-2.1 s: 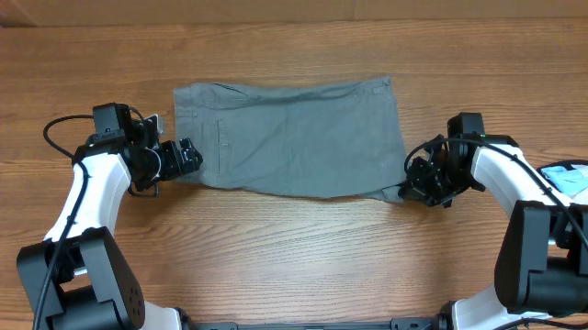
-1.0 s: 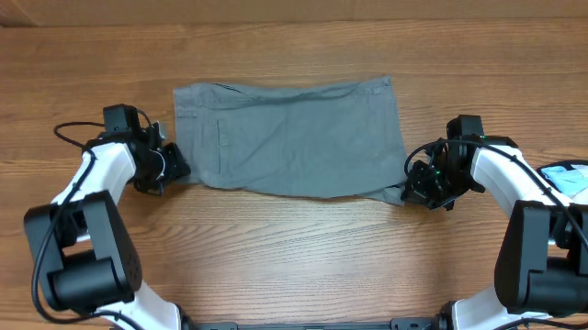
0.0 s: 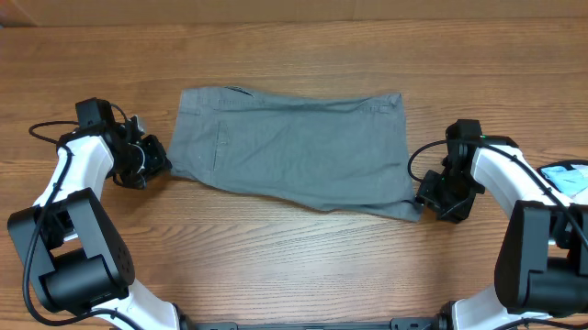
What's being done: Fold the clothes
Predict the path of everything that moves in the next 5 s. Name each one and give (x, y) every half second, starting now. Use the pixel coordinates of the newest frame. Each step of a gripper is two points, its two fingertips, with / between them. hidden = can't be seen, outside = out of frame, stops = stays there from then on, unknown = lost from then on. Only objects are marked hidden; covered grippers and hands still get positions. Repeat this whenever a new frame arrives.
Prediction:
grey shorts: (293, 150) (293, 150) (293, 150) (296, 152) (300, 155) (304, 157) (304, 158) (303, 158) (279, 164) stops
robot's left gripper: (167, 166)/(170, 164) (164, 168)/(172, 163) (163, 169)/(174, 161) (164, 169)/(174, 163) (166, 169)/(172, 164) (166, 169)/(173, 164) (177, 122)/(177, 122) (245, 157)/(245, 157) (215, 170)/(215, 170) (254, 115)/(256, 114) (263, 125)/(265, 124)
robot's right gripper: (416, 208)/(437, 219) (409, 172)/(429, 182) (400, 180)/(413, 185) (404, 193)/(404, 193) (415, 193)/(415, 193) (408, 210)/(427, 220) (419, 129)/(423, 131) (388, 173)/(388, 173) (426, 191)/(426, 191) (371, 123)/(371, 123) (306, 124)/(306, 124)

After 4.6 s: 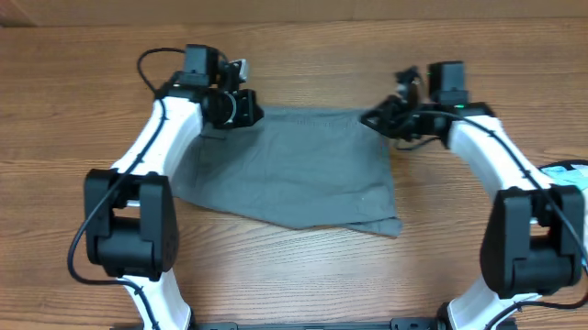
robot's left gripper: (261, 112)/(262, 112) (263, 125)/(265, 124) (247, 132)/(249, 132) (217, 134)/(218, 133) (244, 137)/(246, 136) (239, 183)/(242, 182) (213, 181)/(215, 180) (206, 180)/(209, 178) (196, 149)/(208, 142) (185, 154)/(201, 146) (181, 154)/(198, 146)
robot's right gripper: (358, 119)/(358, 119) (304, 127)/(304, 127) (355, 122)/(355, 122) (387, 135)/(387, 135) (355, 163)/(355, 163) (346, 208)/(350, 209) (371, 215)/(373, 216) (393, 214)/(395, 215) (389, 191)/(412, 203) (379, 229)/(379, 229) (386, 222)/(394, 225)

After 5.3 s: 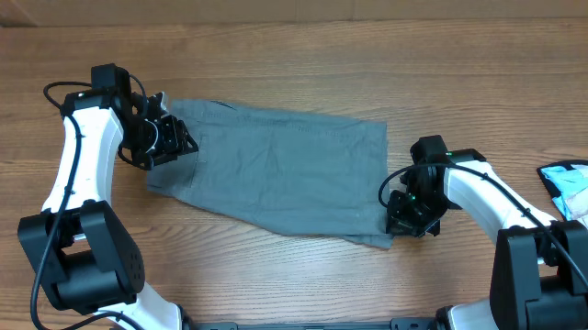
grey shorts: (274, 169) (274, 169) (274, 169) (281, 169) (272, 177) (226, 183) (211, 178) (250, 183) (252, 194) (248, 197) (248, 198)
robot's left gripper: (178, 156)/(197, 147) (134, 164)/(170, 144) (156, 166)/(185, 148) (182, 149)/(200, 140) (197, 163)/(197, 163) (128, 144)/(129, 143) (190, 107)/(190, 107) (240, 131)/(240, 131) (270, 169)/(273, 170) (262, 185)/(279, 190) (266, 150)/(300, 158)
robot's right gripper: (387, 232)/(393, 234) (381, 186)/(399, 191) (371, 197)/(385, 201) (369, 198)/(383, 201) (369, 199)/(382, 203) (369, 199)/(381, 202) (369, 199)/(381, 203) (369, 201)/(382, 205) (369, 201)/(382, 205) stops

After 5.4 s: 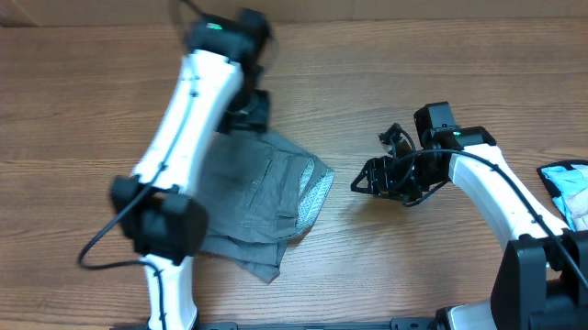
grey shorts: (248, 199) (248, 199) (248, 199) (248, 199) (248, 199) (249, 200) (252, 201) (254, 203) (255, 204) (255, 204) (263, 204)
robot's left gripper: (226, 131)/(256, 131) (169, 138)/(212, 130) (203, 189)/(238, 179) (226, 233)/(233, 231) (228, 238)/(228, 238) (215, 239)/(216, 239) (200, 242)/(218, 237) (197, 247)/(197, 247) (202, 209)/(212, 206) (205, 174)/(227, 168) (223, 190)/(228, 188)
robot's right gripper: (350, 190)/(371, 194) (290, 228)/(308, 226) (307, 254)/(307, 254) (306, 237)/(324, 239) (279, 234)/(298, 233) (297, 254)/(297, 254) (298, 254)/(298, 254) (297, 254)/(301, 254) (307, 192)/(333, 195) (306, 175)/(324, 178) (333, 171)/(333, 171)

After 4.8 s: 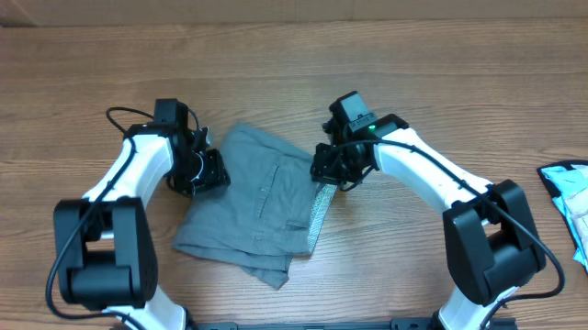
grey shorts: (255, 204) (269, 202) (273, 201) (284, 201) (295, 201) (296, 201) (296, 201) (295, 203) (293, 210) (293, 210) (282, 207)
robot's left gripper: (215, 185)/(229, 181) (232, 187)/(232, 187) (234, 185)/(245, 180) (236, 181)/(249, 176) (243, 180)/(257, 177) (248, 185)/(248, 185) (242, 180)/(243, 179) (276, 198)/(280, 198) (243, 223)/(243, 222) (242, 164)/(243, 164) (264, 168)/(264, 168)
robot's right gripper: (315, 180)/(315, 180) (338, 164)/(351, 167) (334, 188)/(351, 192) (331, 212)/(331, 212) (349, 198)/(349, 198) (352, 198)/(352, 198) (368, 188)/(386, 190) (332, 192)/(333, 192) (349, 220)/(349, 220) (355, 192)/(355, 192) (346, 184)/(346, 184)

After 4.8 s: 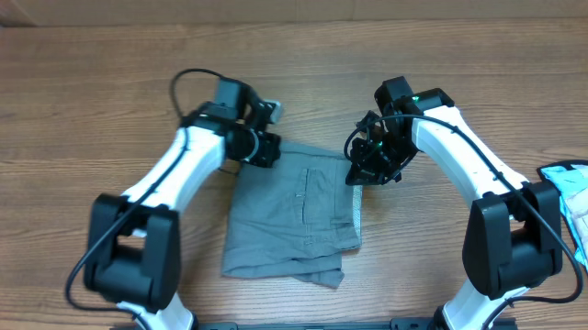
grey shorts: (293, 210) (266, 202) (264, 201) (264, 201) (264, 201) (272, 194) (304, 168) (306, 170) (307, 173) (308, 176) (312, 179)
robot's left gripper: (277, 155)/(277, 155) (224, 170)/(224, 170) (233, 181)/(233, 181) (228, 171)/(232, 170) (233, 161)/(242, 161) (234, 165)/(244, 165) (236, 162)/(246, 162) (269, 167)/(271, 167) (251, 179)/(252, 179) (222, 161)/(228, 160) (234, 142)/(263, 140)
robot's right gripper: (347, 183)/(347, 183) (329, 185)/(334, 186) (300, 222)/(300, 222) (343, 218)/(343, 218) (309, 206)/(310, 206) (299, 217)/(299, 217) (354, 160)/(355, 160) (326, 196)/(328, 197) (347, 214)/(348, 215) (356, 219)/(356, 219) (349, 166)/(349, 166)

